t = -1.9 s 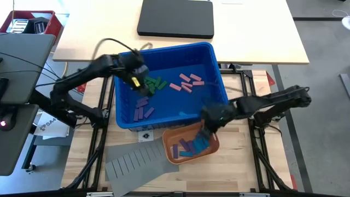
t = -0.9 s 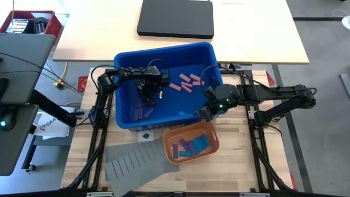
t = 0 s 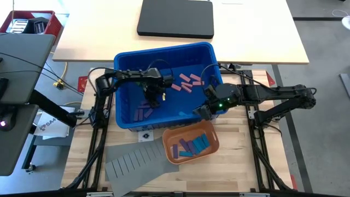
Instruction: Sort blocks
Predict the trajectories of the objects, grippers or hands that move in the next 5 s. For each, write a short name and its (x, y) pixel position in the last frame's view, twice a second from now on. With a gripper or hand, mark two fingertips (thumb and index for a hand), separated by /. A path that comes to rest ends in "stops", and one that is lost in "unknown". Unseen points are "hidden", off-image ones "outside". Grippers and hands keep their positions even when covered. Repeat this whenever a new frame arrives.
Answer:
orange plastic tray: (190, 142) (190, 142) (190, 142) (190, 142) (190, 142) (190, 142) (190, 142) (190, 142) (190, 142) (195, 141) (200, 140)
purple block: (146, 102) (159, 82) (162, 65) (166, 71) (166, 72) (167, 73) (167, 74) (173, 96) (186, 145) (193, 145) (201, 145)
robot's left gripper: (146, 100)/(147, 102) (158, 83)/(159, 85) (163, 62)/(163, 64) (167, 69)/(167, 71) (167, 69)/(166, 71) (168, 72)/(167, 74) (168, 72)/(167, 74) (162, 66)/(161, 70) (158, 68)/(158, 72) (156, 71)/(156, 75) (156, 71)/(156, 76)
robot's right gripper: (192, 112)/(194, 110) (184, 96)/(185, 93) (171, 85)/(171, 81) (165, 80)/(168, 73) (164, 82)/(166, 74) (164, 80)/(166, 73) (163, 79)/(164, 76) (171, 102)/(171, 99) (188, 151)/(190, 149) (196, 146)/(199, 144) (197, 145)/(201, 143)

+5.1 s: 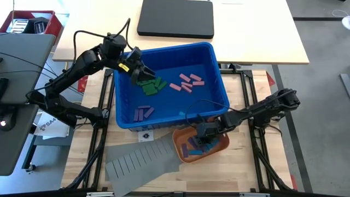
purple block: (144, 107) (144, 107) (144, 107) (149, 101) (156, 93) (162, 85) (166, 83) (169, 81) (174, 84) (183, 106) (192, 129)
robot's left gripper: (155, 73)/(156, 77) (152, 94)/(153, 99) (144, 102)/(145, 107) (143, 105)/(144, 110) (148, 102)/(148, 103) (162, 84)/(162, 85) (171, 70)/(171, 71) (173, 75)/(173, 76) (174, 77)/(174, 78) (172, 69)/(171, 72) (163, 62)/(163, 66)
robot's right gripper: (196, 145)/(200, 144) (185, 125)/(187, 122) (185, 101)/(187, 98) (188, 103)/(190, 99) (188, 102)/(190, 99) (187, 91)/(189, 88) (171, 85)/(175, 79) (168, 82)/(170, 76) (168, 82)/(168, 80) (176, 96)/(176, 94) (188, 126)/(189, 124)

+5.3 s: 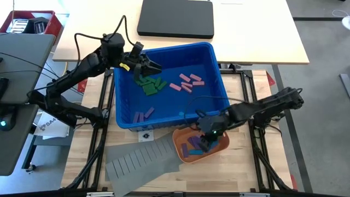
purple block: (197, 142) (200, 142) (203, 142) stops
purple block: (149, 113) (149, 113) (149, 113) (149, 113) (149, 113) hidden hidden hidden (163, 80) (163, 78) (168, 89)
robot's left gripper: (162, 67)/(162, 71) (161, 70)/(161, 74) (159, 73)/(160, 77) (158, 86)/(160, 90) (150, 100)/(153, 105) (147, 105)/(150, 111) (148, 107)/(151, 112) (153, 99)/(154, 102) (164, 78)/(165, 80) (165, 75)/(164, 77) (169, 82)/(168, 84)
robot's right gripper: (199, 144)/(200, 143) (205, 142)/(206, 142) (206, 144)/(209, 143) (204, 141)/(206, 140) (203, 115)/(204, 114) (204, 87)/(205, 86) (203, 88)/(205, 87) (201, 87)/(203, 85) (187, 90)/(188, 88) (161, 89)/(164, 83) (161, 87)/(162, 81)

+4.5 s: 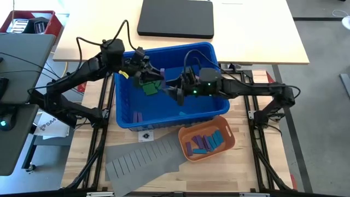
blue plastic bin: (170, 86) (170, 86) (170, 86) (170, 86) (170, 86) (170, 86) (169, 86) (168, 85) (167, 86) (163, 94) (159, 101)
purple block: (163, 78) (168, 89) (174, 101) (195, 148) (198, 146) (199, 153) (199, 155) (199, 155) (199, 156) (201, 157) (203, 159)
robot's left gripper: (165, 75)/(164, 77) (169, 82)/(168, 84) (167, 73)/(166, 78) (164, 72)/(165, 77) (162, 76)/(163, 81) (162, 75)/(163, 80) (161, 73)/(163, 78) (161, 74)/(162, 79) (156, 76)/(157, 82) (155, 72)/(157, 79) (144, 67)/(149, 73)
robot's right gripper: (161, 89)/(164, 83) (161, 87)/(162, 81) (170, 106)/(171, 104) (197, 153)/(199, 151) (198, 149)/(201, 147) (209, 144)/(214, 141) (203, 141)/(208, 138) (202, 141)/(207, 139) (193, 133)/(199, 133) (202, 129)/(208, 126) (205, 129)/(211, 126)

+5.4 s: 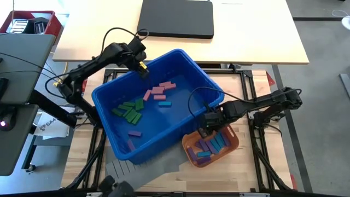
blue plastic bin: (156, 107) (157, 107) (157, 107) (157, 108) (159, 108) (160, 107) (162, 106) (165, 94) (169, 80) (172, 74) (172, 74)
teal block: (165, 104) (165, 104) (165, 104) (165, 104) (166, 104) (167, 103) (168, 103) (173, 94) (179, 83) (182, 79) (183, 79)
robot's left gripper: (138, 67)/(143, 72) (139, 68)/(143, 73) (143, 71)/(145, 73) (145, 72)/(146, 74) (146, 71)/(148, 73) (146, 71)/(148, 73) (149, 68)/(150, 70) (156, 55)/(157, 58) (152, 40)/(154, 42) (154, 42)/(157, 46) (148, 33)/(154, 38)
robot's right gripper: (205, 129)/(210, 126) (205, 129)/(210, 125) (206, 131)/(211, 127) (209, 139)/(216, 133) (214, 146)/(221, 140) (219, 149)/(224, 141) (210, 114)/(213, 105) (204, 96)/(209, 89) (200, 91)/(206, 85) (190, 85)/(196, 79) (182, 78)/(187, 72)

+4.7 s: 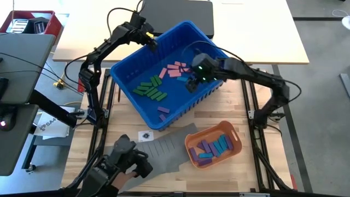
teal block: (183, 79) (183, 79) (183, 79) (181, 75) (182, 81) (199, 124) (214, 145) (221, 151) stops
hand on the right: outside (196, 195)/(206, 189) (191, 188)/(201, 180) outside outside outside outside outside outside outside outside
robot's left gripper: (152, 40)/(157, 44) (145, 33)/(151, 37) (140, 49)/(145, 55) (139, 51)/(144, 57) (134, 44)/(139, 50) (141, 44)/(146, 51) (153, 57)/(156, 64) (158, 73)/(160, 81) (166, 95)/(164, 102) (163, 103)/(162, 110) (160, 109)/(159, 115)
robot's right gripper: (187, 81)/(193, 75) (183, 79)/(186, 72) (183, 83)/(184, 77) (184, 83)/(185, 80) (181, 77)/(182, 74) (203, 125)/(203, 122) (217, 149)/(219, 147) (215, 149)/(221, 145) (217, 124)/(221, 118) (219, 112)/(224, 107) (219, 112)/(225, 107)

